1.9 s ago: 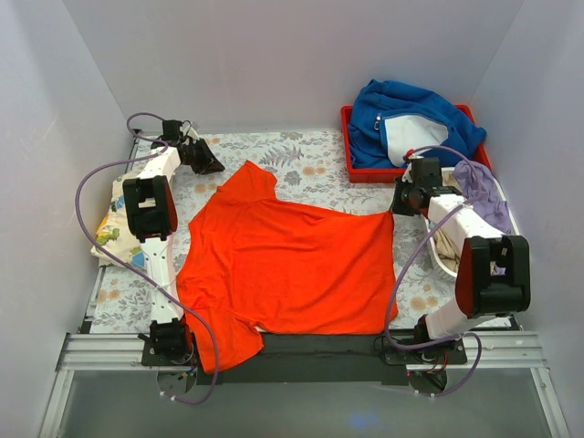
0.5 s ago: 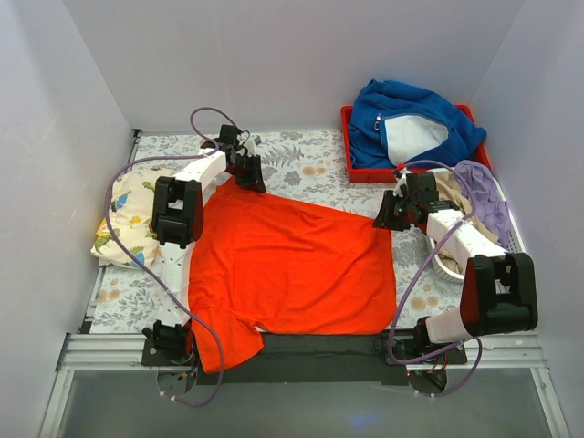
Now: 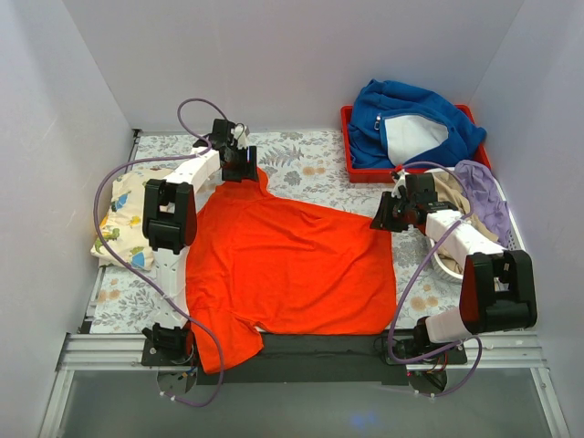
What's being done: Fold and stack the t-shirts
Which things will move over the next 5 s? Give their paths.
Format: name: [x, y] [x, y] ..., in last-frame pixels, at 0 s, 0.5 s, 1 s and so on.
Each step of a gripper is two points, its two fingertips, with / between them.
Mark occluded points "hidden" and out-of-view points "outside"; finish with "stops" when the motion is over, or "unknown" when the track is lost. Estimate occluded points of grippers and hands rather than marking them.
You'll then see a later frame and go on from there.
orange-red t-shirt: [281, 266] [281, 266] [277, 261] [273, 256] stops
robot's left gripper: [242, 181]/[259, 181] [241, 172]/[258, 171] [210, 169]/[226, 165] [210, 168]/[226, 164] [208, 169]/[224, 164] [207, 169]/[222, 164] [195, 167]/[212, 161] [187, 165]/[202, 157] [191, 168]/[205, 160] stops
robot's right gripper: [371, 226]/[376, 226] [375, 225]/[380, 225] [374, 230]/[379, 230] [346, 226]/[351, 226] [349, 249]/[353, 249] [357, 226]/[376, 226] [357, 210]/[370, 211] [356, 206]/[356, 206] [356, 187]/[360, 188] [357, 194]/[368, 195] [352, 198]/[360, 200]

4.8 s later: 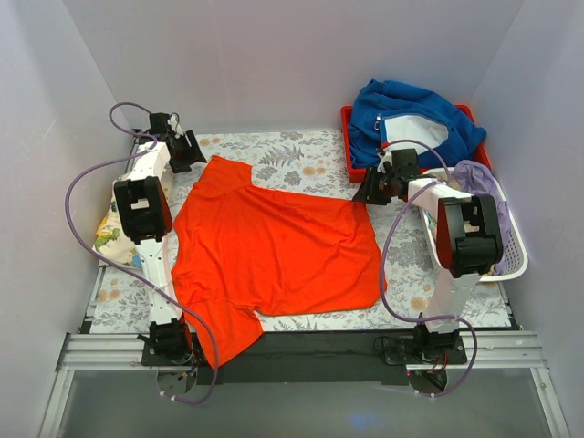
orange-red t-shirt: [271, 255] [271, 255] [271, 255] [271, 255] [272, 255] [271, 254] [271, 254] [271, 259] [272, 267] stops
robot's left gripper: [191, 169]/[206, 162] [193, 170]/[207, 162] [199, 165]/[214, 156] [218, 162]/[228, 158] [232, 161]/[233, 160] [208, 148]/[210, 148] [209, 161]/[210, 160] [200, 179]/[202, 178] [195, 228]/[196, 227] [177, 231]/[179, 230] [174, 202]/[176, 201]
robot's right gripper: [354, 199]/[362, 201] [354, 195]/[354, 195] [355, 189]/[355, 189] [354, 189]/[354, 189] [356, 190]/[356, 190] [364, 179]/[364, 179] [366, 199]/[366, 199] [371, 209]/[371, 209] [379, 235]/[379, 235] [389, 233]/[389, 233] [391, 207]/[391, 207]

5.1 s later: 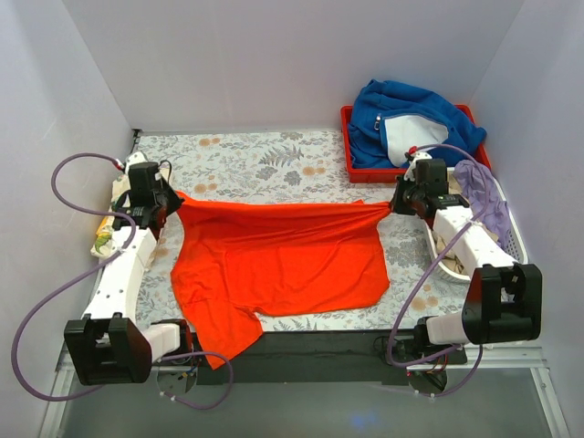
orange-red t-shirt: [272, 264] [273, 259] [274, 255] [274, 258] [274, 265] [275, 267] [275, 267] [275, 267] [275, 257] [276, 252] [277, 250]
robot's left gripper: [174, 199]/[175, 198] [185, 179]/[187, 178] [203, 133]/[204, 133] [204, 176]/[205, 176] [194, 201]/[196, 200] [181, 236]/[195, 227] [199, 217]/[211, 207] [206, 231]/[218, 223] [192, 219]/[205, 212] [195, 179]/[207, 172] [197, 227]/[217, 214]
robot's right gripper: [391, 204]/[391, 204] [383, 189]/[383, 189] [381, 201]/[381, 201] [382, 204]/[382, 204] [385, 225]/[385, 225] [383, 232]/[399, 234] [360, 214]/[373, 215] [341, 222]/[353, 222] [348, 213]/[361, 213] [350, 204]/[366, 203] [364, 225]/[382, 225]

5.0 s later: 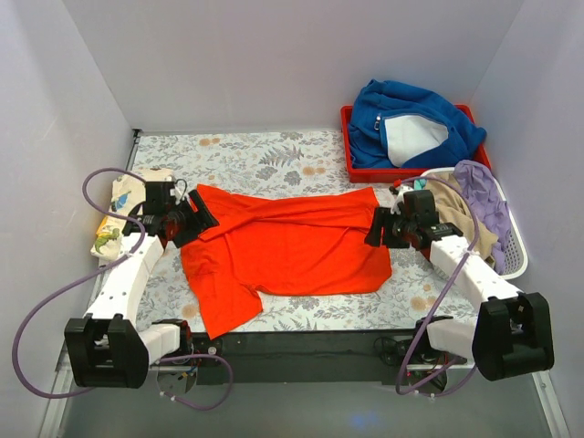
orange-red t-shirt: [277, 250] [277, 250] [277, 250] [277, 250] [277, 249] [275, 248] [274, 247] [274, 245] [275, 239] [279, 231] [282, 241]
robot's left gripper: [198, 236]/[218, 223] [199, 278]/[218, 262] [203, 296]/[221, 278] [207, 299]/[225, 281] [204, 299]/[223, 280] [198, 301]/[218, 282] [196, 307]/[214, 288] [210, 299]/[212, 297] [212, 276]/[213, 274] [204, 246]/[205, 245] [217, 284]/[219, 282]
robot's right gripper: [365, 239]/[382, 240] [369, 271]/[386, 276] [368, 286]/[386, 292] [370, 282]/[383, 286] [370, 273]/[370, 273] [365, 250]/[365, 250] [363, 249]/[363, 249] [363, 239]/[363, 239] [361, 226]/[361, 226] [366, 237]/[366, 237] [373, 275]/[373, 275]

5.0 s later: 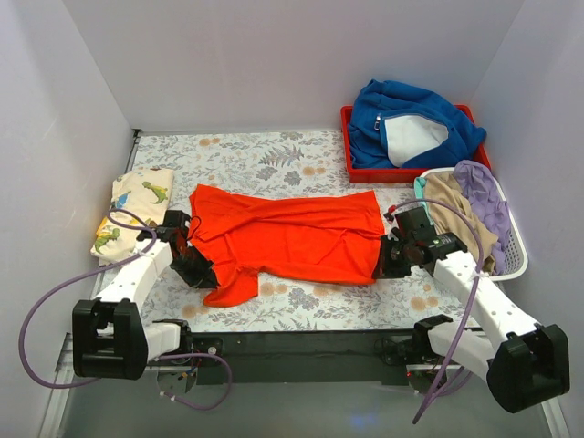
orange-red t-shirt: [282, 242] [283, 240] [283, 238] [284, 236] [286, 236] [288, 235] [288, 235] [288, 235] [288, 235] [292, 233] [296, 229]
robot's left gripper: [217, 286]/[219, 284] [216, 286]/[218, 284] [217, 273]/[219, 272] [214, 246]/[215, 245] [215, 240]/[219, 236] [208, 220]/[212, 215] [212, 240]/[231, 222] [211, 267]/[233, 252] [215, 263]/[230, 252] [231, 254]/[233, 253] [230, 214]/[242, 206]
robot's right gripper: [373, 276]/[373, 276] [383, 291]/[383, 291] [383, 269]/[383, 269] [377, 254]/[377, 254] [379, 246]/[379, 246] [384, 239]/[384, 239] [373, 234]/[394, 234] [374, 220]/[398, 220] [373, 223]/[397, 224] [373, 228]/[397, 229] [373, 231]/[397, 232]

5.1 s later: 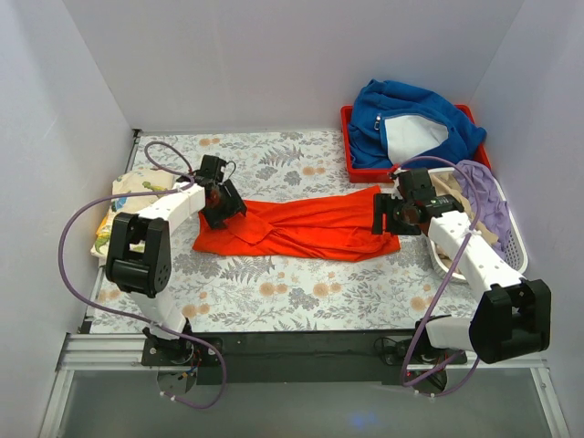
robot's left gripper: [226, 226]/[243, 215] [220, 226]/[238, 214] [235, 221]/[236, 219] [246, 197]/[247, 196] [258, 209]/[264, 200] [237, 208]/[244, 199] [233, 219]/[240, 211] [233, 220]/[241, 212] [234, 221]/[241, 212] [217, 221]/[226, 213] [228, 230]/[236, 222]
robot's right gripper: [373, 232]/[396, 232] [360, 232]/[382, 231] [354, 234]/[376, 232] [354, 235]/[377, 234] [356, 233]/[379, 232] [361, 239]/[385, 237] [367, 248]/[388, 252] [372, 241]/[372, 241] [369, 211]/[369, 211] [377, 215]/[397, 217] [365, 225]/[382, 225]

